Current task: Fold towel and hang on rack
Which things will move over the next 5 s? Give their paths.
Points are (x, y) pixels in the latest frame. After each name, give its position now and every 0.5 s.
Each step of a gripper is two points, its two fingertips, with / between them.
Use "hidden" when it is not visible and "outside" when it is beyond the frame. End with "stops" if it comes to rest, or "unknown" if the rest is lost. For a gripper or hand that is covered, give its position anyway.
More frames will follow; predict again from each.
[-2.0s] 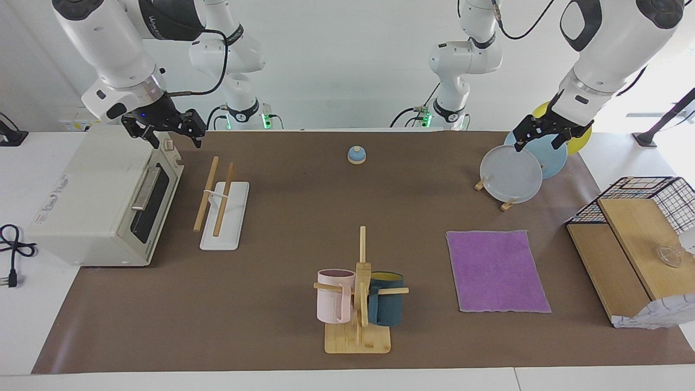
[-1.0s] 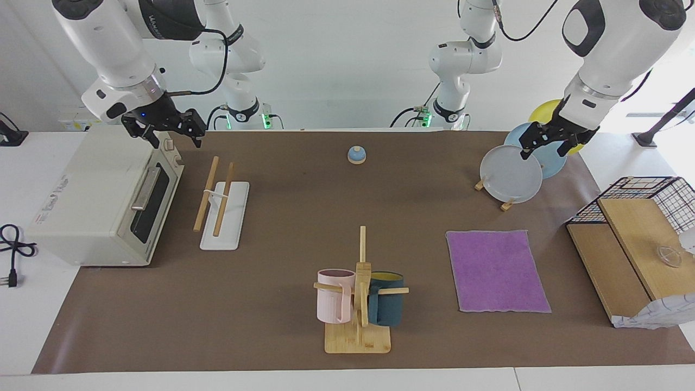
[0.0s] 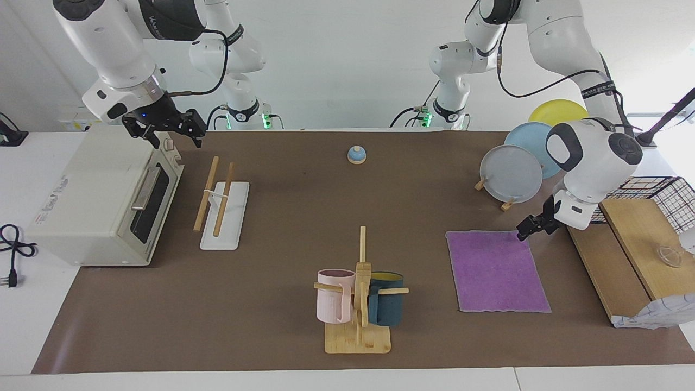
purple and grey towel: (497, 270) (497, 270) (497, 270) (497, 270) (497, 270) (497, 271) (496, 273) (489, 273) (477, 267) (470, 264) (470, 264)
robot's left gripper: (522, 239)/(548, 232) (519, 248)/(544, 241) (520, 246)/(540, 240) (521, 245)/(531, 242) (524, 242)/(526, 242) (524, 242)/(524, 242) (527, 245)/(527, 245) (496, 238)/(496, 238) (450, 231)/(456, 232) (469, 223)/(498, 227) (478, 231)/(504, 234)

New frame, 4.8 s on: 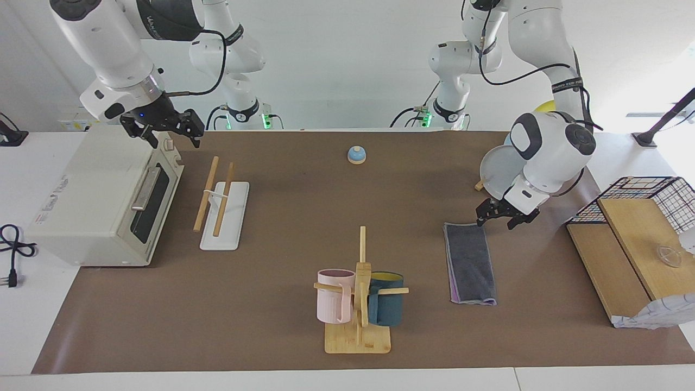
purple and grey towel: (470, 264) (470, 264) (470, 264) (470, 264) (470, 264) (471, 264) (473, 265) (475, 259) (459, 230) (436, 201) (404, 185)
robot's left gripper: (480, 225)/(509, 228) (475, 239)/(499, 241) (475, 247)/(497, 249) (472, 249)/(489, 251) (474, 250)/(484, 252) (478, 251)/(479, 251) (481, 249)/(482, 249) (476, 243)/(476, 242) (469, 226)/(469, 226) (455, 194)/(455, 193) (417, 181)/(417, 180)
robot's right gripper: (157, 145)/(196, 144) (157, 145)/(196, 144) (157, 145)/(196, 144) (156, 145)/(195, 145) (156, 145)/(195, 145) (156, 145)/(195, 145) (156, 145)/(195, 145) (157, 145)/(195, 145) (184, 143)/(218, 143) (241, 137)/(260, 146) (307, 132)/(313, 149)

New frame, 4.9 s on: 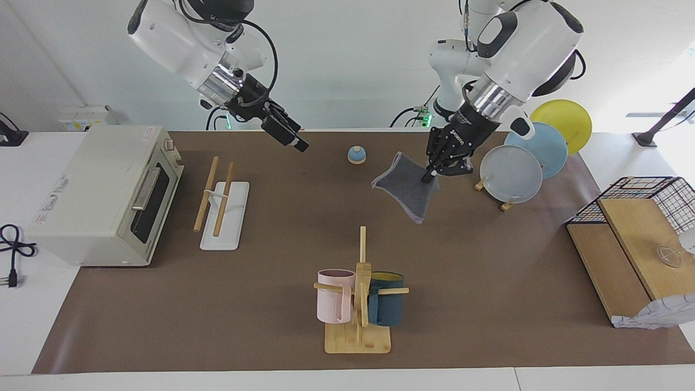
purple and grey towel: (406, 186) (390, 183) (374, 179) (370, 179) (371, 180) (371, 183) (337, 199) (290, 206) (248, 207) (222, 202) (212, 198)
robot's left gripper: (424, 181)/(423, 180) (405, 178)/(404, 177) (388, 169)/(388, 168) (385, 169)/(384, 168) (385, 169)/(385, 168) (387, 171)/(382, 165) (407, 182)/(385, 154) (456, 191)/(439, 165) (486, 189)/(483, 168) (504, 181)/(520, 168) (507, 168)/(534, 160)
robot's right gripper: (299, 132)/(306, 148) (344, 142)/(349, 159) (375, 164)/(379, 180) (376, 169)/(378, 184) (380, 179)/(380, 181) (381, 179)/(381, 180) (349, 186)/(349, 186) (290, 192)/(290, 192) (236, 197)/(237, 197) (207, 196)/(208, 196) (185, 192)/(186, 192)

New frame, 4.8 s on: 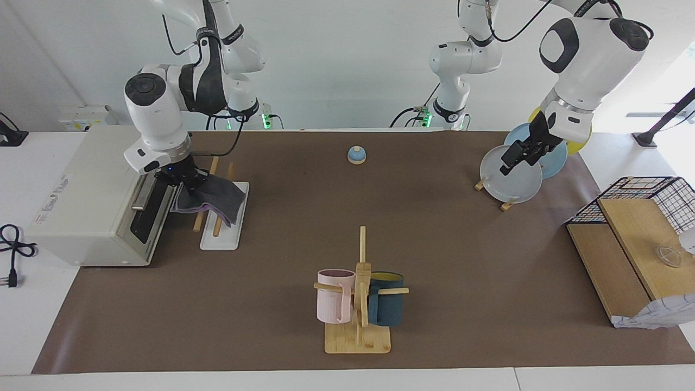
robot's left gripper: (505, 173)/(529, 163) (508, 159)/(538, 153) (506, 157)/(538, 153) (503, 155)/(535, 153) (503, 154)/(536, 153) (510, 155)/(544, 153) stops
robot's right gripper: (189, 193)/(190, 193) (186, 192)/(186, 192) (182, 191)/(191, 192) (172, 187)/(206, 189) (161, 166)/(200, 168) (156, 156)/(196, 156) (155, 154)/(196, 153) (145, 159)/(185, 159) stops

